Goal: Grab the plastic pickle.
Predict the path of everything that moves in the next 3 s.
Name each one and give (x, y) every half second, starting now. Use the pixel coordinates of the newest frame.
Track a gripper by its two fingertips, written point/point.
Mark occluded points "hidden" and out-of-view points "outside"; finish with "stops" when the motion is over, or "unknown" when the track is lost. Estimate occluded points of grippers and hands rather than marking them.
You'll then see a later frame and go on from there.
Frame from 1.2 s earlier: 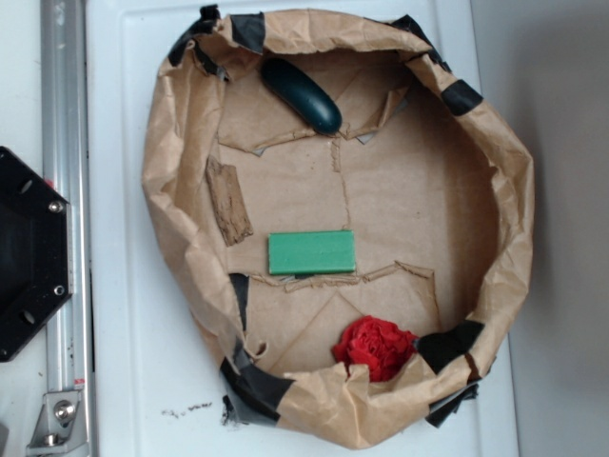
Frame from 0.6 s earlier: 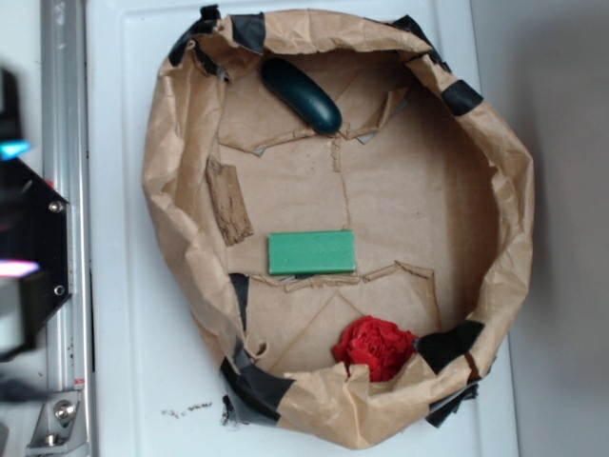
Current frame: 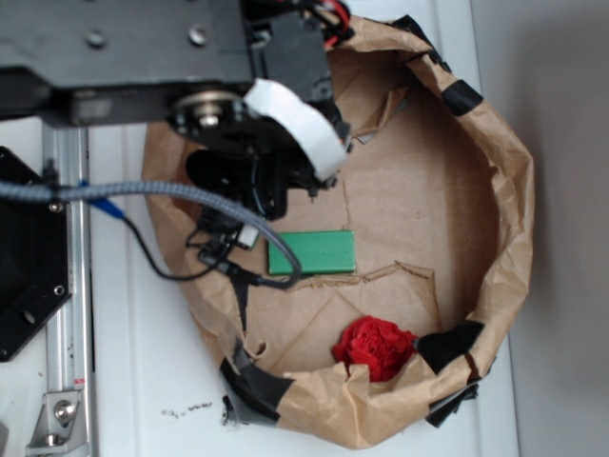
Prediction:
dark green plastic pickle: hidden hidden hidden hidden (302, 95) (306, 95) (352, 91)
black robot gripper: (242, 194)/(261, 109) (263, 190)/(283, 124) (270, 165)/(293, 101) (277, 139)/(304, 78) (280, 126)/(310, 69) (289, 111)/(313, 77) (335, 110)/(360, 74)

